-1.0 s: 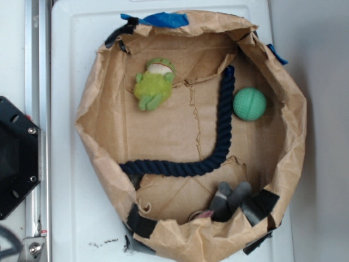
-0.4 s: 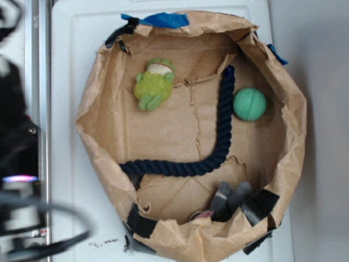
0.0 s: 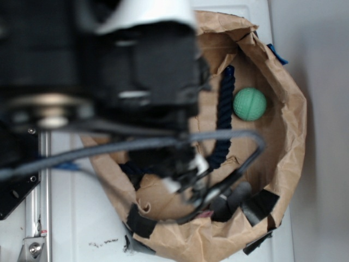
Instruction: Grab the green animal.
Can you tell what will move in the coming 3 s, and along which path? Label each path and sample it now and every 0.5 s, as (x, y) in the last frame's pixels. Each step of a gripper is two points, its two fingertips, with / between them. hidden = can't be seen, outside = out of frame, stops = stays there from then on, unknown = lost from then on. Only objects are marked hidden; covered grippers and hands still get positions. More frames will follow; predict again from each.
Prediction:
green plush frog: hidden hidden hidden (154, 84) (154, 84) hidden (180, 87)
black robot gripper: (117, 112)/(177, 101) (122, 100)/(177, 100) (127, 89)/(176, 99) (133, 80)/(174, 98) (143, 83)/(164, 93) (141, 85)/(162, 92) (166, 92)/(194, 91)

